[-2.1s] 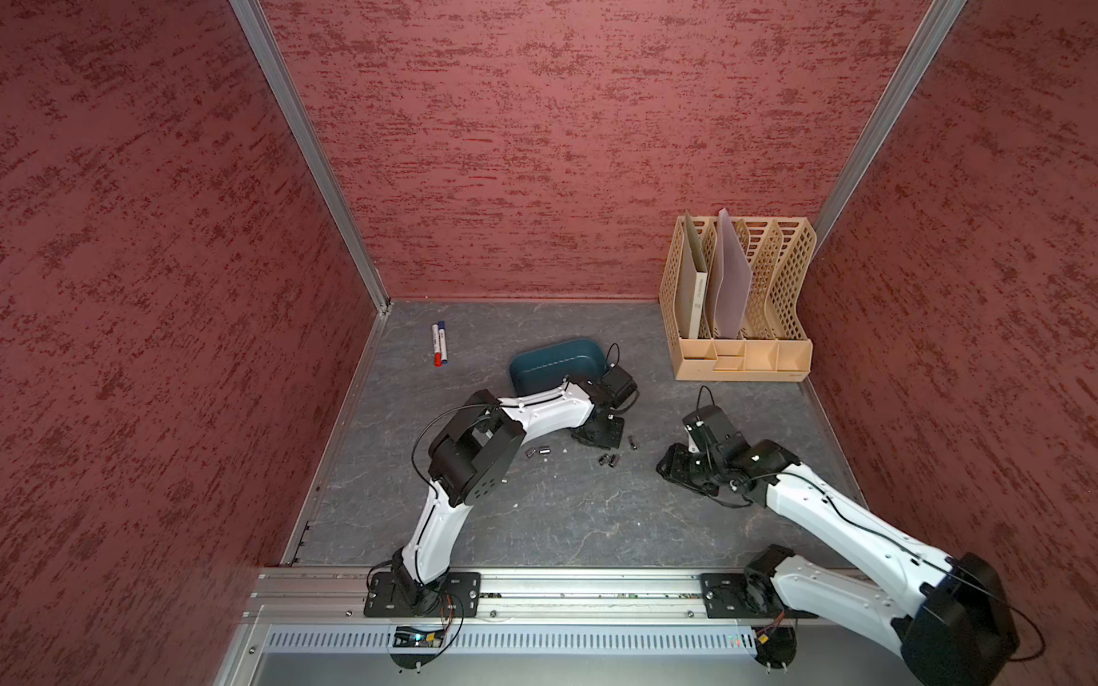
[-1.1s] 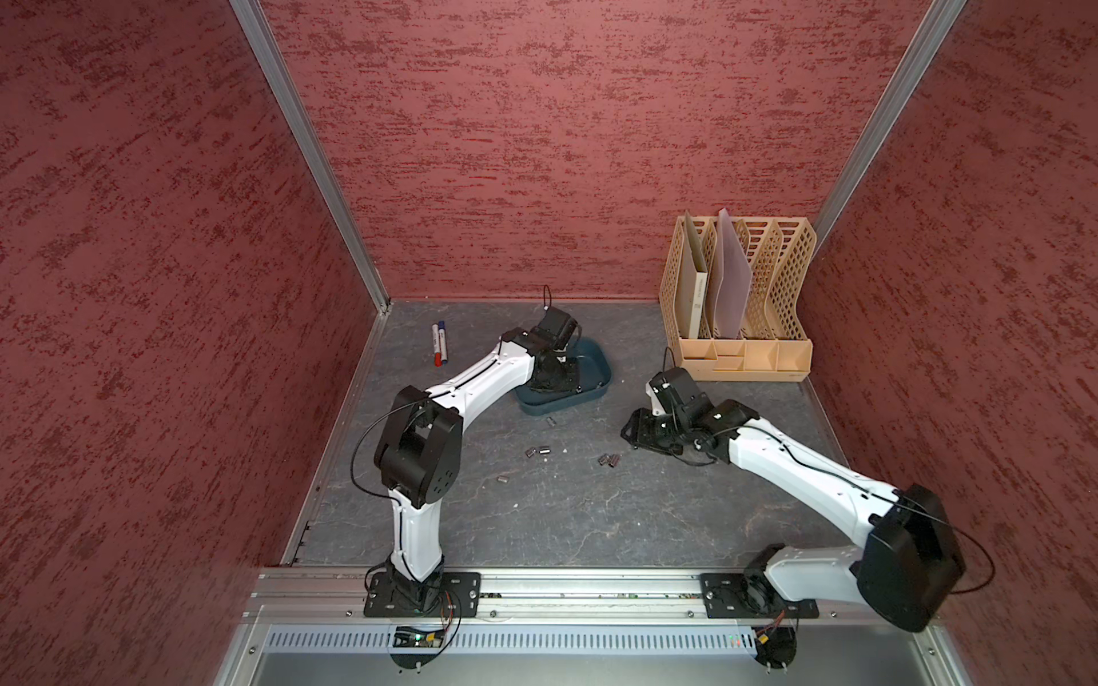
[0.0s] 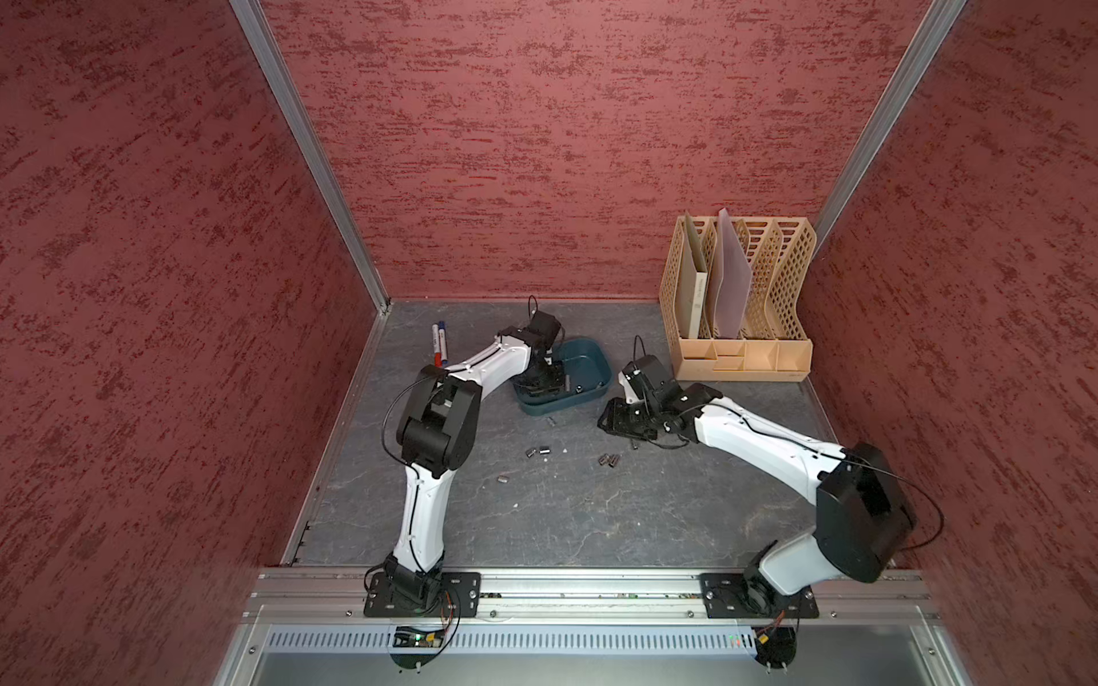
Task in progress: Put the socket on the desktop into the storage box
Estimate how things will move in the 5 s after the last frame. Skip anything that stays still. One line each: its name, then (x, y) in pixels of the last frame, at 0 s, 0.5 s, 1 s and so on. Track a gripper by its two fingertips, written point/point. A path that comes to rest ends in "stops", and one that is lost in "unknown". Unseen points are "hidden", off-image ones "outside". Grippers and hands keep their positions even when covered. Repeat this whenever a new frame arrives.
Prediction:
robot's left gripper: (550, 392)/(557, 391) (547, 391)/(560, 389) (546, 383)/(562, 381) (546, 385)/(563, 382) (554, 412)/(573, 408) (561, 447)/(581, 443) (559, 464)/(580, 459) (558, 466)/(578, 461) (556, 467)/(577, 461) (554, 463)/(575, 457) (536, 448)/(558, 439)
robot's right gripper: (598, 425)/(614, 428) (598, 424)/(615, 428) (598, 423)/(615, 427) (600, 424)/(617, 427) (612, 423)/(630, 426) (624, 424)/(642, 427) (627, 434)/(643, 436) (629, 440)/(642, 441) (631, 442)/(639, 442) (631, 440)/(638, 440) (622, 414)/(628, 415)

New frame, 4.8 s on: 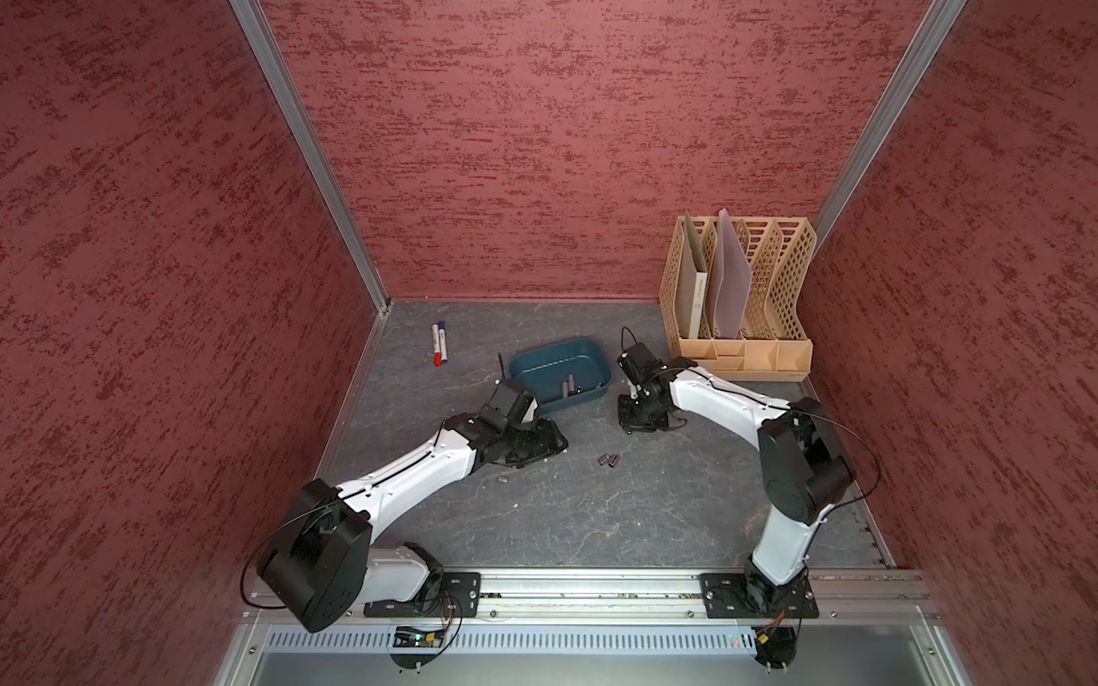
robot's left gripper: (546, 453)/(567, 445) (522, 444)/(543, 433) (503, 442)/(523, 429) (495, 448)/(515, 434) (494, 455)/(513, 440) (493, 457)/(512, 441) (489, 464)/(509, 448) (493, 478)/(516, 464) (493, 475)/(517, 465) (494, 479)/(516, 474) (495, 483)/(514, 480)
robot's right gripper: (627, 427)/(633, 427) (610, 391)/(616, 392) (589, 372)/(595, 372) (581, 373)/(587, 374) (578, 378)/(585, 379) (575, 378)/(588, 380) (577, 369)/(590, 371) (589, 399)/(603, 400) (595, 443)/(608, 441) (595, 452)/(607, 451) (592, 452)/(605, 451)

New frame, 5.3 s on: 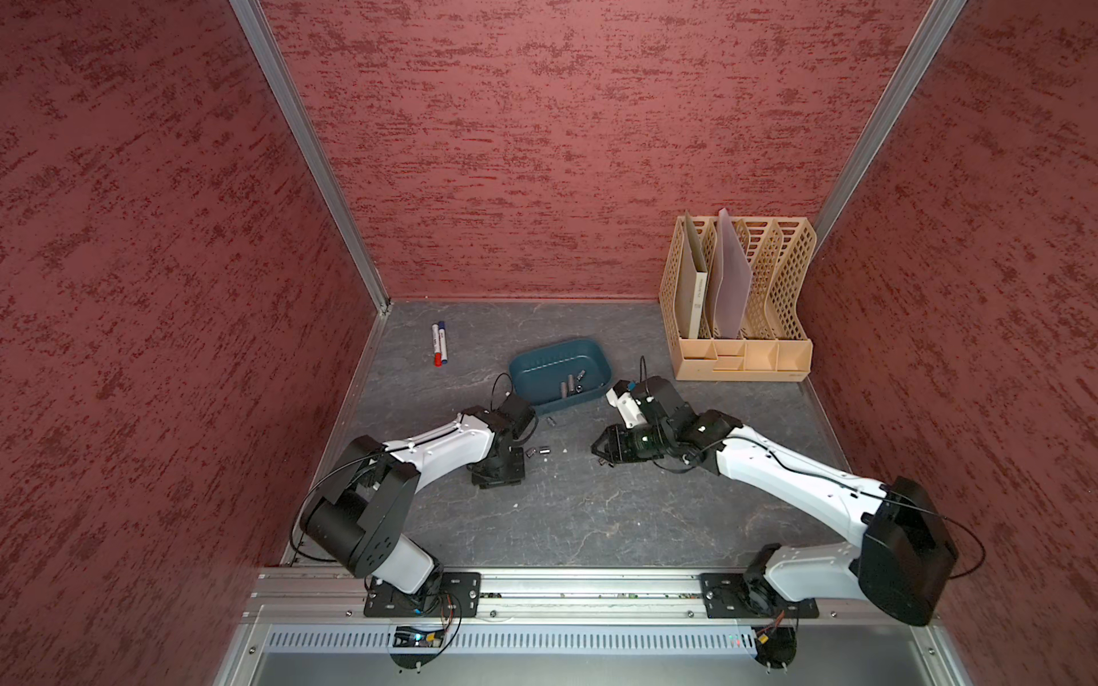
robot's left gripper: (497, 484)/(513, 482) (501, 482)/(510, 482) (520, 450)/(528, 449) (534, 410)/(542, 408) (539, 390)/(546, 388) (536, 390)/(543, 388) (530, 393)/(546, 390) (528, 391)/(548, 387) (531, 380)/(555, 374) (526, 432)/(552, 424) (525, 475)/(550, 466)
robot's right gripper: (591, 451)/(604, 450) (591, 454)/(604, 453) (587, 454)/(600, 454) (582, 446)/(595, 446) (583, 445)/(596, 445) (583, 444)/(596, 445) (584, 444)/(597, 445) (584, 443)/(599, 444) (595, 445)/(612, 447) (608, 452)/(627, 454) (609, 459)/(628, 460)

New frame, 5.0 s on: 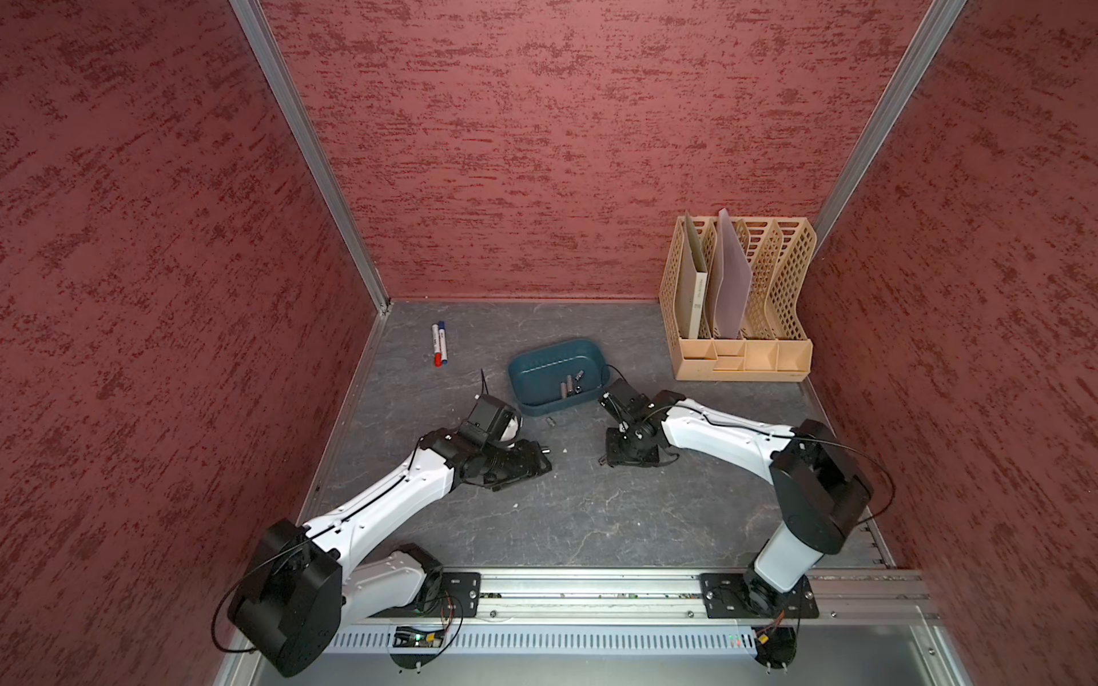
robot's left gripper: (525, 477)/(550, 468) (527, 480)/(552, 471) (527, 482)/(552, 472) (528, 483)/(553, 473) (528, 481)/(553, 471) (519, 463)/(543, 450) (508, 445)/(528, 428) (505, 438)/(524, 419) (504, 437)/(523, 419) (504, 439)/(523, 420) (515, 452)/(538, 436)
robot's right gripper: (609, 460)/(628, 461) (610, 461)/(628, 462) (611, 461)/(625, 462) (613, 462)/(621, 463) (616, 460)/(624, 460) (593, 415)/(601, 415) (578, 383)/(585, 383) (576, 377)/(582, 378) (575, 380)/(587, 382) (575, 376)/(588, 378) (588, 377)/(602, 379)

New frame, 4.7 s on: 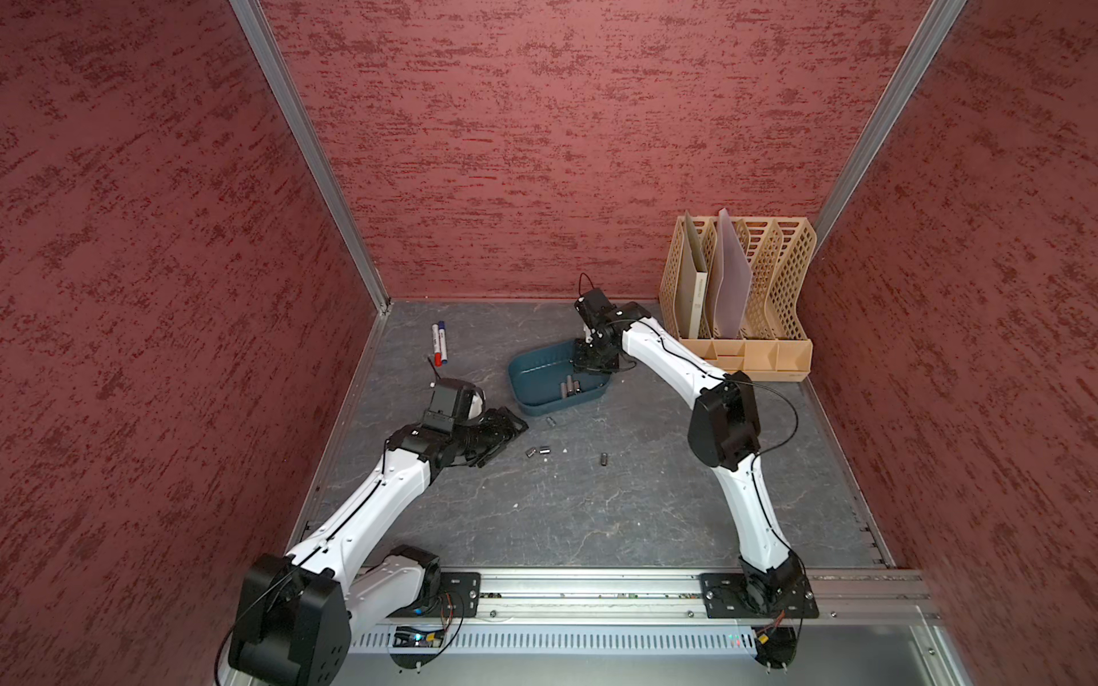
robot's left gripper: (506, 445)/(527, 427) (521, 458)/(545, 443) (532, 469)/(557, 457) (533, 477)/(558, 465) (533, 477)/(557, 465) (533, 477)/(557, 465) (533, 477)/(557, 465) (522, 464)/(545, 450) (509, 439)/(531, 422) stops
robot's right gripper: (577, 369)/(591, 371) (596, 392)/(612, 394) (607, 431)/(624, 433) (597, 445)/(614, 446) (596, 454)/(611, 455) (599, 460)/(610, 460) (601, 461)/(608, 461) (590, 437)/(596, 437) (567, 393)/(574, 393) (568, 373)/(574, 374) (565, 372)/(570, 373)

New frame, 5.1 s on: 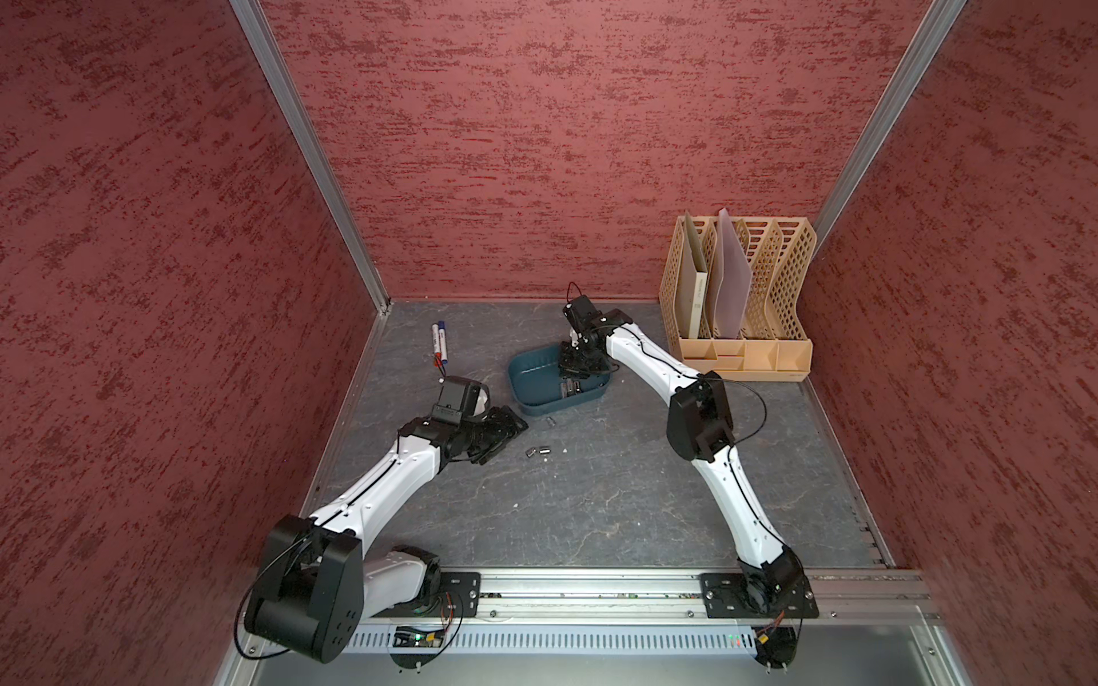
robot's left gripper: (506, 444)/(526, 426) (505, 447)/(526, 429) (504, 450)/(525, 432) (505, 454)/(527, 438) (517, 451)/(540, 439) (532, 450)/(554, 442) (543, 447)/(560, 444) (537, 451)/(555, 448) (539, 451)/(555, 448) stops
robot's right gripper: (564, 372)/(569, 374) (563, 371)/(570, 373) (562, 369)/(574, 372) (569, 367)/(581, 370) (589, 399)/(601, 401) (608, 431)/(621, 433) (617, 443)/(629, 446) stops

